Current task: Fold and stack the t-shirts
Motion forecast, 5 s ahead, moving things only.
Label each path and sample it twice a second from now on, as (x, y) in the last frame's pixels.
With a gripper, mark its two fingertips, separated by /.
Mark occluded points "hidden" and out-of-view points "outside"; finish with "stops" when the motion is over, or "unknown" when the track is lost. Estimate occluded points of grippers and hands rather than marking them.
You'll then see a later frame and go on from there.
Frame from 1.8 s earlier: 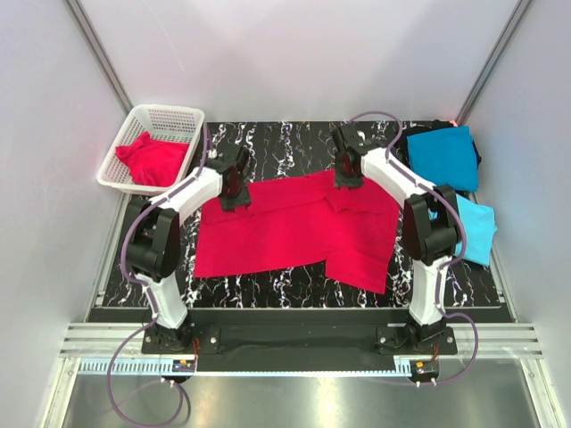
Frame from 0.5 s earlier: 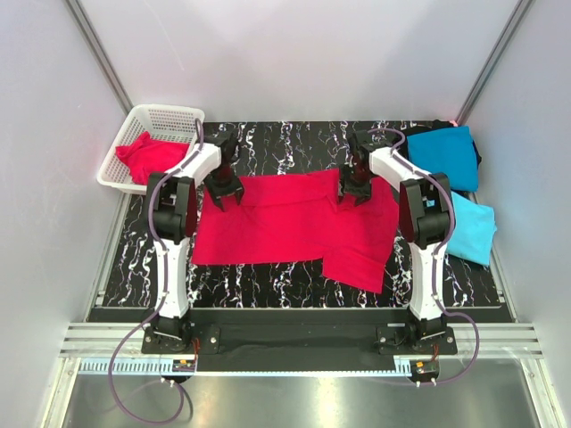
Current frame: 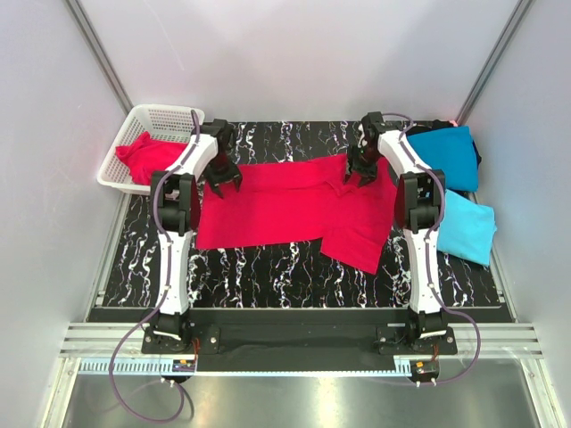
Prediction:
left gripper: (220, 197)/(239, 191) (219, 192)/(238, 185) (206, 186)/(228, 175) (200, 216)/(220, 203) (193, 248)/(213, 232) (191, 246)/(208, 228) stops
right gripper: (345, 183)/(360, 186) (350, 183)/(367, 185) (358, 183)/(378, 187) (365, 209)/(384, 214) (372, 235)/(391, 241) (371, 241)/(389, 249) (367, 248)/(386, 256) (364, 251)/(383, 260) (364, 255)/(383, 265) (364, 259)/(384, 270) (364, 260)/(384, 271)

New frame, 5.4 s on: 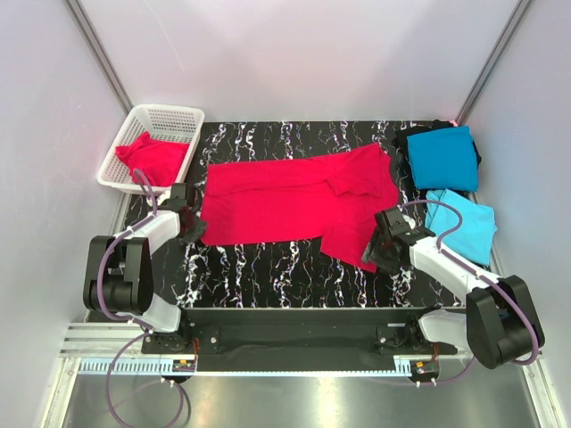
red t-shirt: (302, 202) (302, 202) (302, 203) (301, 203) (301, 200) (302, 192) (303, 186) stops
left gripper: (194, 243)/(205, 226) (194, 243)/(206, 228) (194, 243)/(206, 228) (193, 242)/(203, 228) (189, 234)/(199, 221) (185, 213)/(195, 203) (193, 200)/(204, 186) (197, 189)/(208, 176) (201, 180)/(213, 169) (207, 189)/(224, 177) (215, 197)/(236, 186)
right gripper: (364, 260)/(384, 271) (365, 262)/(383, 271) (367, 257)/(383, 265) (370, 251)/(385, 259) (375, 230)/(389, 238) (375, 202)/(389, 209) (376, 178)/(391, 184) (369, 166)/(385, 172) (363, 160)/(381, 165) (365, 182)/(387, 187) (366, 192)/(387, 196)

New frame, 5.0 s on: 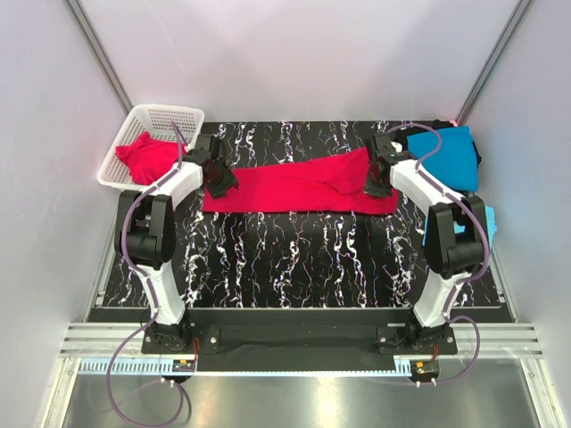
red t-shirt: (304, 186) (304, 186) (304, 187) (304, 187) (304, 187) (304, 187) (304, 195) (303, 215) (302, 220) stops
left gripper: (215, 198)/(237, 186) (214, 202)/(234, 191) (211, 209)/(230, 199) (209, 213)/(229, 204) (212, 215)/(232, 205) (220, 210)/(240, 202) (222, 210)/(242, 204) (218, 229)/(239, 221) (221, 228)/(245, 221) (264, 215)/(291, 212) (311, 219)/(338, 219)
right gripper: (366, 193)/(387, 196) (373, 198)/(391, 200) (381, 189)/(397, 193) (378, 184)/(395, 188) (364, 182)/(386, 186) (355, 198)/(375, 200) (357, 208)/(377, 209) (361, 228)/(382, 229) (362, 220)/(385, 222) (361, 215)/(385, 218) (368, 216)/(390, 220)

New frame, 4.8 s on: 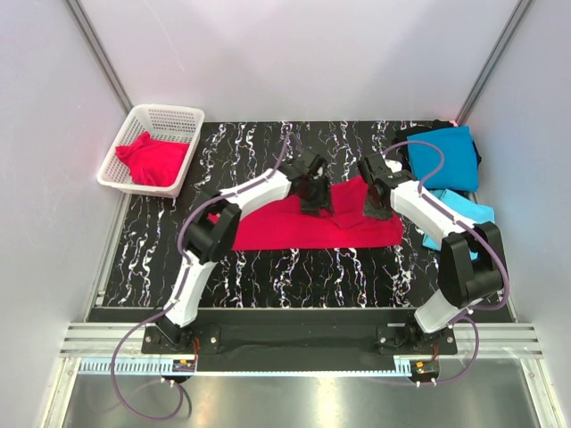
left gripper: (305, 214)/(333, 214) (321, 228)/(348, 228) (325, 222)/(344, 226) (322, 213)/(343, 214) (319, 202)/(340, 200) (314, 202)/(337, 200) (311, 209)/(335, 208) (310, 208)/(336, 207) (318, 207)/(343, 206) (319, 210)/(340, 209) (316, 207)/(337, 205)
right gripper: (365, 216)/(388, 219) (373, 218)/(395, 222) (375, 222)/(396, 226) (374, 218)/(395, 223) (371, 213)/(393, 218) (367, 208)/(389, 212) (363, 194)/(384, 198) (359, 180)/(380, 185) (363, 193)/(384, 196) (366, 198)/(388, 201) (367, 212)/(388, 215)

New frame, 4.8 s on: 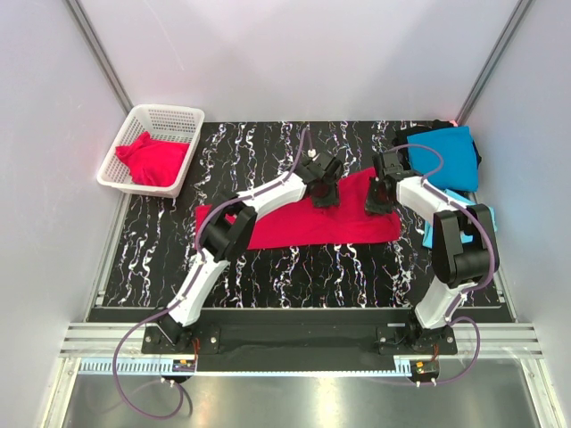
left gripper: (317, 207)/(337, 205) (316, 206)/(336, 204) (308, 202)/(330, 200) (291, 193)/(314, 191) (257, 212)/(280, 208) (223, 232)/(245, 225) (215, 232)/(236, 226) (216, 237)/(236, 231) (215, 249)/(234, 244) (232, 272)/(253, 274) (268, 294)/(289, 305)
right gripper: (366, 211)/(388, 214) (368, 213)/(387, 216) (370, 210)/(387, 212) (371, 199)/(390, 202) (364, 211)/(384, 213) (358, 223)/(378, 225) (355, 218)/(375, 221) (353, 213)/(373, 216) (345, 195)/(363, 198) (344, 183)/(361, 185) (339, 176)/(357, 177)

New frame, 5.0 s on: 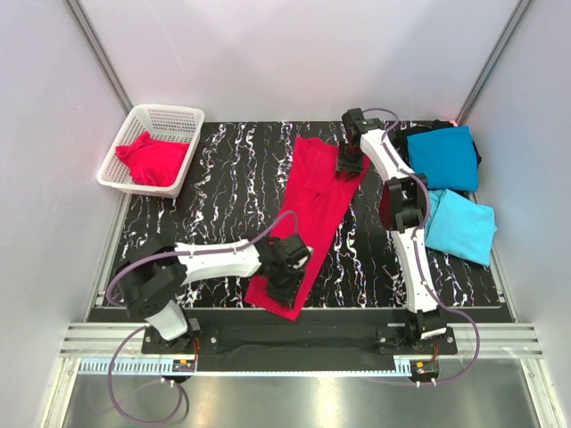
red t-shirt: (309, 220) (309, 220) (309, 220) (309, 220) (309, 220) (309, 220) (309, 220) (309, 220) (298, 223) (287, 224) (286, 221)
left gripper: (270, 295)/(292, 307) (287, 288)/(305, 300) (275, 250)/(298, 257) (275, 193)/(297, 194) (287, 185)/(310, 185) (290, 176)/(313, 174) (288, 184)/(311, 182) (291, 187)/(313, 185) (270, 186)/(290, 183) (253, 185)/(273, 182) (246, 169)/(268, 166)
right gripper: (338, 176)/(357, 177) (337, 173)/(357, 175) (346, 157)/(368, 160) (347, 203)/(370, 205) (329, 238)/(352, 240) (290, 278)/(314, 269) (281, 284)/(306, 275) (282, 284)/(306, 276) (295, 284)/(318, 282) (300, 284)/(324, 283) (309, 280)/(336, 278)

